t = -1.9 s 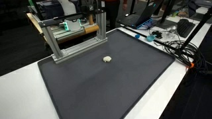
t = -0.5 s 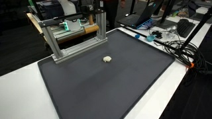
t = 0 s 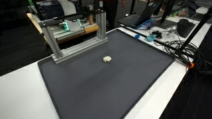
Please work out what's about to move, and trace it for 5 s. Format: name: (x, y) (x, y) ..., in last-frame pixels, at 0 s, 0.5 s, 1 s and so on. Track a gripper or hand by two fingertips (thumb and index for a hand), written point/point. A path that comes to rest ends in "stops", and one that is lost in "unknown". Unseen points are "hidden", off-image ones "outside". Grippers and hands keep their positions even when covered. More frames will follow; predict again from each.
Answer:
wooden roller with handle: (91, 25) (91, 25) (91, 25) (91, 25) (91, 25) (91, 25) (91, 25) (92, 25) (92, 25) (96, 21) (101, 22)
gripper: outside (83, 4)/(96, 3) (83, 7)/(95, 5) (84, 4)/(97, 2) (85, 5)/(98, 3) (83, 7)/(96, 5) (83, 8)/(95, 6) (85, 8)/(94, 7) (87, 8)/(92, 8) (90, 2)/(96, 2) outside

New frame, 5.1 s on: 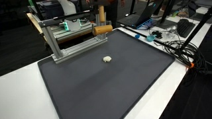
wooden roller with handle: (102, 22) (105, 29) (106, 36) (106, 44) (107, 52) (108, 54) (112, 57) (114, 46) (111, 44) (107, 50) (106, 53)
human hand on the right: (122, 5)/(123, 7) (128, 11)/(129, 12) (129, 13)/(131, 14) stops
gripper: outside (101, 8)/(108, 8) (107, 21)/(113, 20) (108, 34)/(113, 33) (107, 40)/(112, 38) (107, 41)/(112, 39) (112, 44)/(116, 42) (115, 31)/(121, 29) (111, 25)/(117, 24) (106, 37)/(112, 35) (107, 40)/(112, 38)

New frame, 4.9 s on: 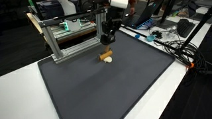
wooden roller with handle: (106, 52) (107, 54) (108, 55) (106, 54) (104, 53) (104, 51) (106, 52) (108, 54) (111, 56) (114, 59) (113, 57)
gripper: (106, 39)/(111, 38) (108, 42)/(113, 40) (110, 42)/(115, 41) (109, 43)/(114, 41) (106, 44)/(110, 42) (106, 38)/(111, 36) (109, 35)/(114, 33) (110, 43)/(114, 41) (113, 45)/(118, 43) (116, 47)/(121, 45) (117, 38)/(122, 36)

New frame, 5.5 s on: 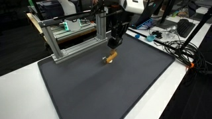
wooden roller with handle: (112, 55) (110, 55) (108, 56) (104, 55) (103, 50) (108, 40) (113, 39) (106, 46) (103, 50) (104, 52) (107, 52)
gripper: (114, 42)/(118, 40) (112, 45)/(116, 43) (110, 45)/(115, 42) (105, 46)/(110, 44) (105, 40)/(110, 38) (114, 18)/(115, 16) (119, 19)/(118, 17) (115, 30)/(112, 26) (109, 37)/(105, 33) (112, 39)/(109, 36) (114, 40)/(110, 37)

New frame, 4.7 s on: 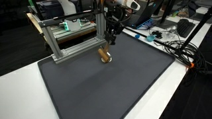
wooden roller with handle: (105, 53) (108, 52) (111, 52) (112, 52) (109, 52) (107, 53) (106, 54) (104, 55) (103, 56) (103, 56) (106, 53)
gripper: (112, 39)/(109, 36) (114, 41)/(111, 38) (119, 39)/(115, 36) (121, 38)/(117, 36) (120, 37)/(115, 34) (116, 40)/(112, 37) (116, 41)/(112, 38) (116, 43)/(112, 39) (115, 44)/(111, 41) (113, 46)/(109, 42) (116, 39)/(114, 37)

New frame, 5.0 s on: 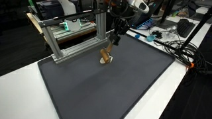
wooden roller with handle: (106, 53) (108, 48) (105, 42) (104, 40) (106, 39) (107, 43) (108, 50) (107, 52) (106, 52) (105, 52) (107, 50)
gripper: (116, 39)/(114, 37) (117, 34)/(115, 31) (111, 28)/(113, 26) (106, 26)/(110, 24) (104, 26)/(111, 25) (106, 27)/(113, 26) (106, 36)/(114, 36) (106, 42)/(113, 43) (103, 43)/(110, 44) (102, 44)/(109, 44) (104, 40)/(111, 40)

